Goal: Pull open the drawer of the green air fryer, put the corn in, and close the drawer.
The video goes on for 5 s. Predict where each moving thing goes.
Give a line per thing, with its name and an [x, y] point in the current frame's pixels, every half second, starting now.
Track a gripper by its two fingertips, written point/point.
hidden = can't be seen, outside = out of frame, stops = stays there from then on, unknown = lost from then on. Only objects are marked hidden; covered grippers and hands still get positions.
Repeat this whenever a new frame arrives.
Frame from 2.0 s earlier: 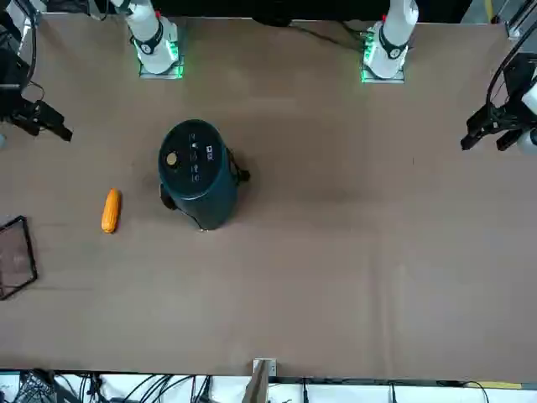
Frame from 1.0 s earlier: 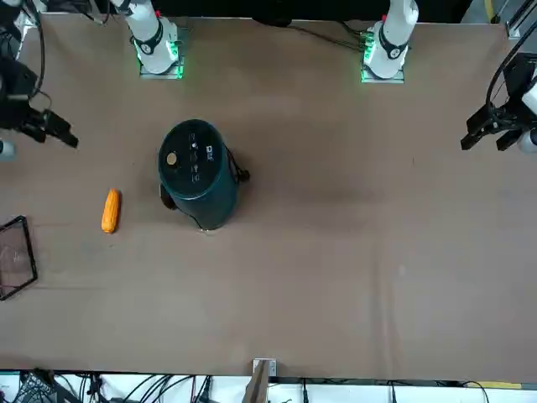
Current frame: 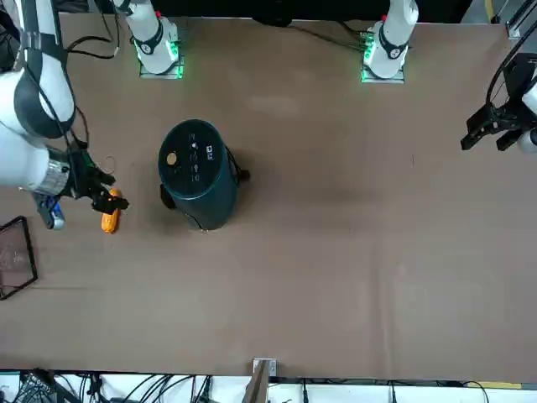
green air fryer drawer: [192, 196] [192, 196] [192, 196] [192, 196] [192, 196] [192, 196] [192, 196] [192, 196] [188, 196] [180, 199] [174, 200]
left gripper: [128, 205]/[114, 181] [140, 206]/[131, 180] [152, 207]/[148, 179] [160, 206]/[156, 178] [166, 205]/[161, 178] [170, 204]/[165, 179] [170, 203]/[166, 186] [170, 202]/[166, 188] [166, 204]/[162, 189] [158, 206]/[155, 190] [150, 209]/[149, 189]

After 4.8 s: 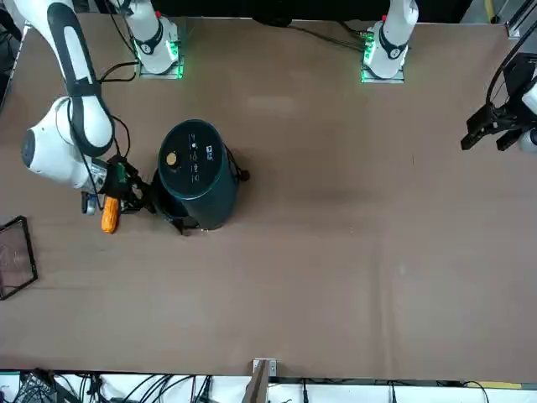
orange corn cob: [111, 211] [111, 211] [111, 211] [111, 211] [111, 211] [111, 211] [111, 211] [111, 207] [112, 198] [112, 190] [125, 188]
left gripper: [154, 207]/[151, 191] [147, 210]/[147, 187] [141, 212]/[141, 185] [130, 211]/[125, 184] [113, 204]/[102, 187] [113, 204]/[106, 199] [117, 207]/[113, 204] [120, 205]/[117, 202] [121, 198]/[118, 193] [123, 190]/[120, 184] [134, 187]/[131, 183]

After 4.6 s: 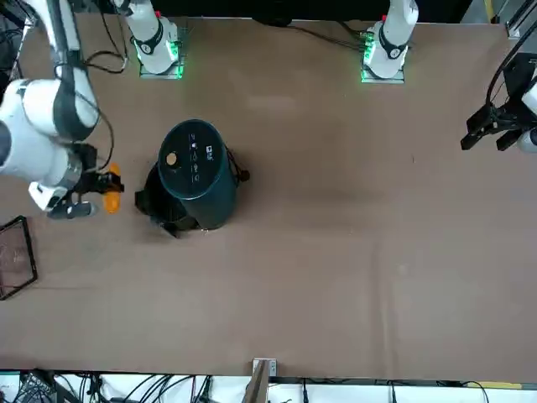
orange corn cob: [112, 188] [129, 188] [146, 189] [161, 193] [173, 201] [176, 203] stops
left gripper: [123, 188]/[120, 182] [138, 187]/[135, 184] [153, 185]/[150, 186] [155, 187]/[152, 187] [146, 190]/[141, 189] [134, 202]/[123, 187] [134, 207]/[126, 183] [137, 209]/[132, 183] [139, 212]/[136, 185] [141, 213]/[140, 188] [144, 211]/[142, 191]

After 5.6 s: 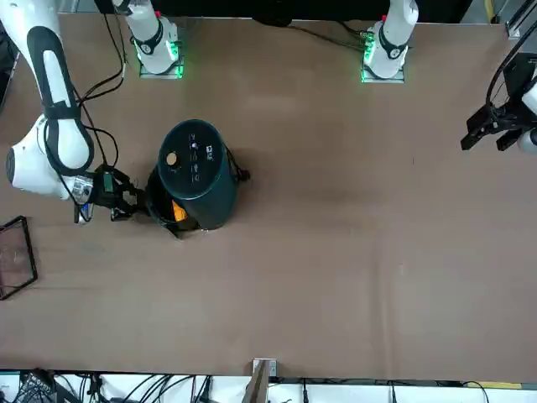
green air fryer drawer: [171, 201] [177, 200] [183, 198] [188, 197] stops
left gripper: [148, 210]/[145, 195] [156, 209]/[153, 194] [162, 207]/[159, 191] [168, 206]/[164, 190] [171, 206]/[167, 190] [172, 206]/[168, 190] [170, 207]/[167, 189] [160, 211]/[155, 188] [146, 212]/[140, 185] [123, 204]/[112, 177] [103, 192]/[84, 170]

